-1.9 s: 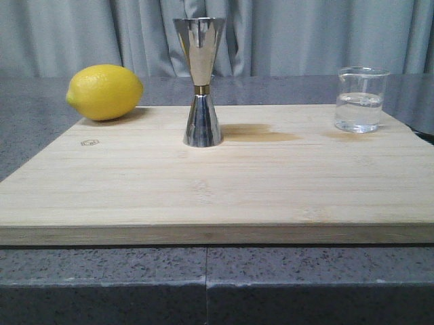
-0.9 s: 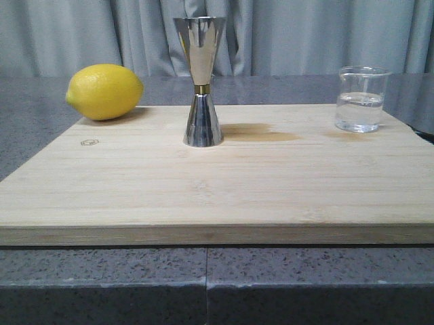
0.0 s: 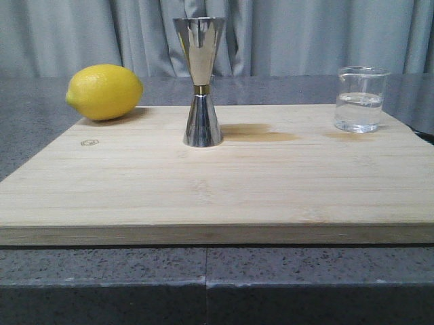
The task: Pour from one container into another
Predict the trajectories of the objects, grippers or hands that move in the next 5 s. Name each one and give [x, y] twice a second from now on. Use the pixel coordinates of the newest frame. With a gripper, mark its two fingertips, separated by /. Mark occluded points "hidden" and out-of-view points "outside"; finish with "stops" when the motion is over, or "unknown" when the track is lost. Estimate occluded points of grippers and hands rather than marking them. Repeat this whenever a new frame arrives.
robot's left gripper: outside outside outside outside outside outside [79, 32]/[96, 29] [178, 94]/[194, 104] [207, 79]/[222, 85] [210, 81]/[225, 88] [222, 84]/[237, 92]

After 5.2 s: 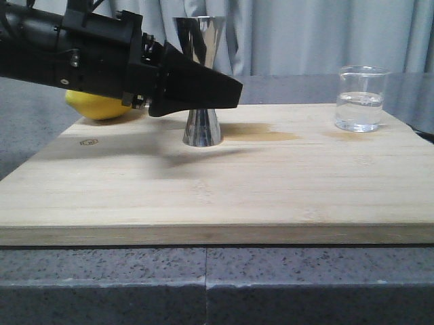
robot's right gripper: outside outside outside outside outside [396, 21]/outside [397, 23]/outside [369, 74]/[428, 76] [331, 121]/[383, 119] [339, 118]/[390, 113] [330, 99]/[379, 94]

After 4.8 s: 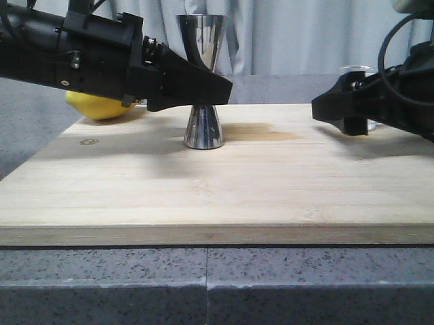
small clear glass beaker: [360, 100] [360, 100] [360, 100] [357, 89] [353, 75] [337, 41] [295, 11] hidden hidden hidden hidden
robot's right gripper: [334, 110]/[384, 104] [329, 114]/[373, 108] [336, 117]/[364, 113] [336, 116]/[364, 111] [332, 100]/[360, 94] [319, 65]/[346, 56] [269, 29]/[294, 15] [253, 28]/[274, 7] [248, 20]/outside [250, 19]/outside [237, 17]/outside

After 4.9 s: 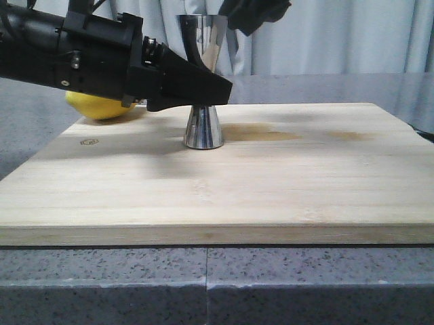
robot's right gripper: [237, 17]/outside [236, 27]/outside [238, 25]/outside [233, 24]/outside [238, 21]/outside [239, 17]/outside [240, 15]/outside [241, 12]/outside [240, 8]/outside [237, 7]/outside [243, 5]/outside

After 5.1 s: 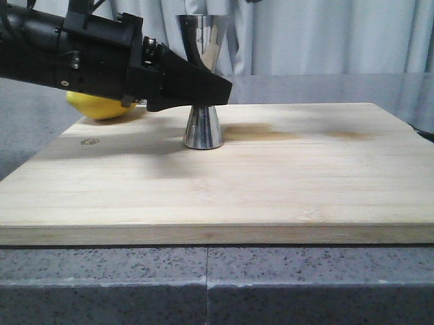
small clear glass beaker: hidden hidden [369, 62] [356, 90] [356, 98] stops
robot's left gripper: [225, 90]/[230, 93] [225, 90]/[230, 93] [225, 90]/[230, 93] [225, 90]/[230, 93] [225, 90]/[230, 93] [225, 90]/[230, 93] [225, 90]/[230, 93] [225, 90]/[230, 93] [224, 90]/[229, 93] [221, 90]/[230, 96] [212, 85]/[229, 93]
robot's right gripper: outside [346, 35]/[371, 30] [341, 86]/[361, 79] [336, 111]/[355, 103] [329, 120]/[357, 108] [353, 51]/[394, 49] outside outside stops

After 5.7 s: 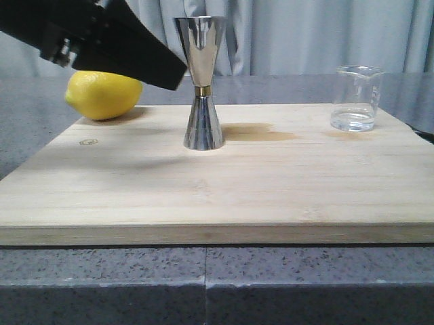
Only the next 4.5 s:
robot's left gripper: [159, 61]/[176, 65] outside outside outside outside outside outside outside outside outside

